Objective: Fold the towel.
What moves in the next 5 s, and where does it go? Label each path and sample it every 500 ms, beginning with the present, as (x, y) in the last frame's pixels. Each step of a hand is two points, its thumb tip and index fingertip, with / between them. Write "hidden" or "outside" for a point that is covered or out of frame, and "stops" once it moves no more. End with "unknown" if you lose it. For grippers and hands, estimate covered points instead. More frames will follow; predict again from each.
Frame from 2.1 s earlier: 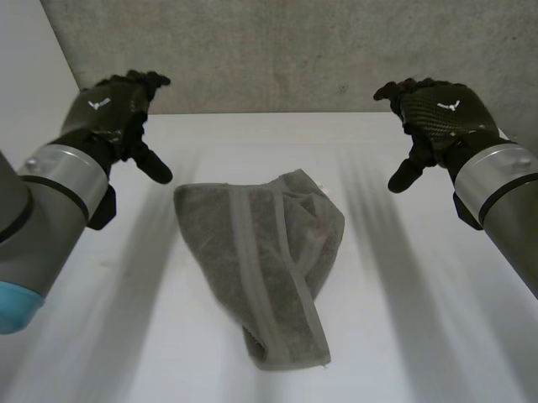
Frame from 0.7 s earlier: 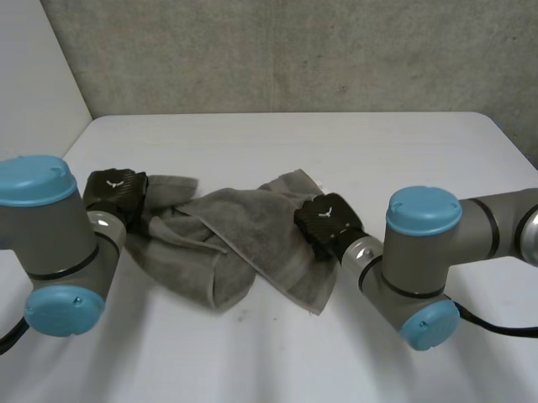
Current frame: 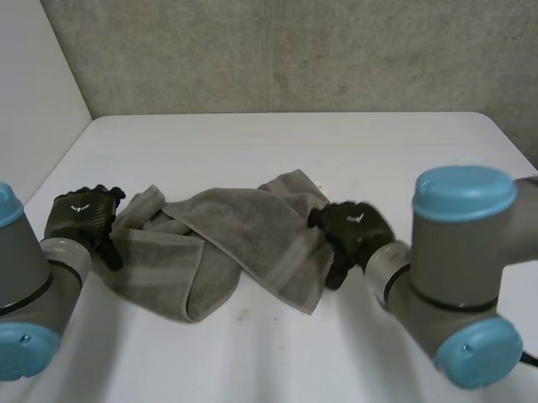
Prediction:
gray towel: (222, 243) (222, 243) (222, 242) (222, 242) (232, 243) (257, 246) (277, 248) (277, 245) (279, 209) (276, 117) (267, 255)
left robot hand: (116, 266)/(123, 196) (114, 271)/(120, 194) (115, 272)/(121, 195) (116, 274)/(122, 197) (122, 274)/(130, 196) (136, 272)/(152, 190) (165, 265)/(187, 188) (236, 237)/(257, 200) (222, 182)/(234, 164) (180, 104)/(190, 71) (225, 314)/(251, 244)
right robot hand: (331, 285)/(311, 223) (303, 317)/(285, 265) (300, 294)/(286, 251) (301, 285)/(287, 244) (325, 287)/(313, 254) (384, 280)/(369, 254) (430, 274)/(413, 253) (425, 268)/(409, 246) (417, 219)/(403, 196) (410, 100)/(399, 71) (402, 251)/(385, 229)

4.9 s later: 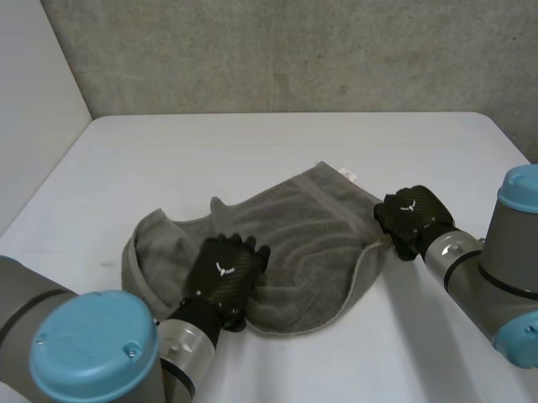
gray towel: (267, 255) (267, 256) (267, 256) (264, 219) (251, 106) (259, 232) (264, 228) (264, 223) (266, 225) (266, 223) (270, 221)
left robot hand: (238, 327)/(266, 256) (172, 263)/(190, 196) (187, 259)/(207, 219) (178, 208)/(192, 186) (126, 83)/(132, 62) (166, 290)/(177, 269) (154, 263)/(166, 239) (140, 250)/(149, 227) (140, 254)/(150, 230) (136, 248)/(147, 224) (120, 220)/(133, 195)
right robot hand: (399, 250)/(382, 228) (411, 256)/(397, 236) (407, 260)/(392, 240) (412, 212)/(399, 191) (433, 72)/(423, 50) (415, 270)/(397, 246) (416, 282)/(390, 231) (410, 287)/(389, 256) (411, 286)/(395, 261) (410, 265)/(395, 250) (443, 194)/(427, 183)

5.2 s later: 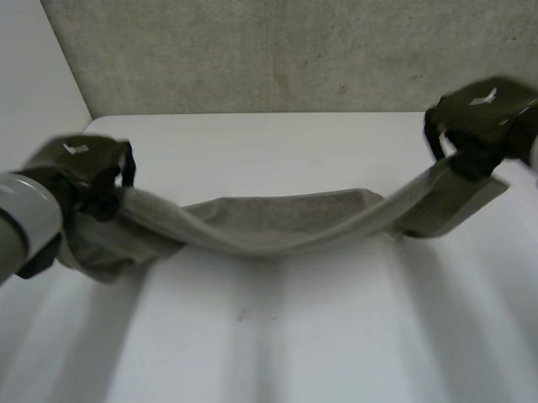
gray towel: (272, 220) (273, 176) (261, 186) (248, 194) (232, 194) (218, 197) (258, 201) (278, 242) (279, 267) (277, 269) (257, 168)
left robot hand: (113, 208)/(128, 183) (145, 118)/(152, 98) (145, 190)/(154, 168) (146, 248)/(156, 224) (143, 193)/(156, 165) (113, 186)/(125, 160) (106, 195)/(117, 171) (129, 236)/(139, 215) (137, 255)/(147, 235) (131, 249)/(141, 228) (119, 145)/(128, 122)
right robot hand: (456, 165)/(440, 157) (430, 93)/(419, 76) (421, 190)/(402, 158) (407, 274)/(382, 225) (304, 260)/(283, 205) (341, 207)/(326, 179) (423, 148)/(408, 132) (422, 221)/(402, 204) (410, 277)/(389, 259) (410, 286)/(389, 269) (432, 134)/(415, 108)

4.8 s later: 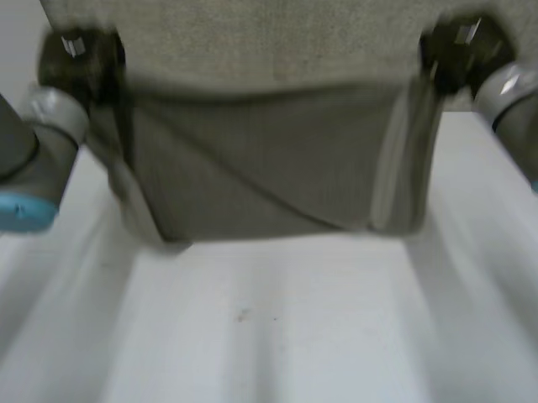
gray towel: (272, 158) (235, 184) (215, 193) (205, 191) (209, 199) (257, 235) (267, 212) (277, 190) (274, 203) (273, 214) (274, 223)
left robot hand: (113, 97)/(121, 74) (129, 217)/(139, 194) (123, 231)/(136, 202) (101, 174)/(118, 136) (92, 140)/(111, 100) (129, 194)/(140, 169) (144, 205)/(155, 181) (160, 216)/(171, 192) (145, 240)/(154, 217) (137, 267)/(149, 234) (134, 313)/(159, 236)
right robot hand: (439, 86)/(425, 69) (423, 205)/(400, 167) (404, 225)/(380, 187) (384, 180)/(365, 154) (380, 161)/(363, 144) (428, 226)/(403, 206) (414, 222)/(392, 204) (400, 218)/(382, 201) (412, 253)/(397, 236) (427, 263)/(415, 248) (439, 253)/(426, 241)

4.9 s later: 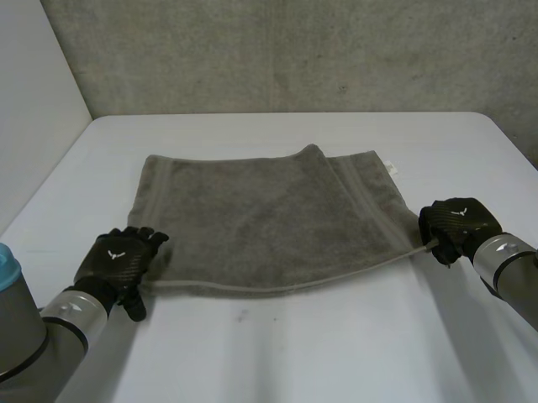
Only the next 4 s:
gray towel: (274, 223) (273, 223) (274, 221) (282, 223) (286, 222) (281, 146) (285, 181) (298, 253) (295, 232)
left robot hand: (139, 317)/(165, 238) (113, 300)/(134, 228) (116, 285)/(128, 265) (79, 236)/(94, 214) (98, 198)/(112, 178) (106, 150)/(119, 127) (113, 219)/(127, 198) (100, 281)/(115, 266) (134, 224)/(147, 207)
right robot hand: (439, 253)/(426, 240) (439, 255)/(426, 243) (440, 254)/(426, 242) (496, 192)/(477, 180) (466, 177)/(448, 162) (461, 142)/(443, 127) (470, 217)/(451, 205) (503, 268)/(484, 262) (456, 207)/(442, 194)

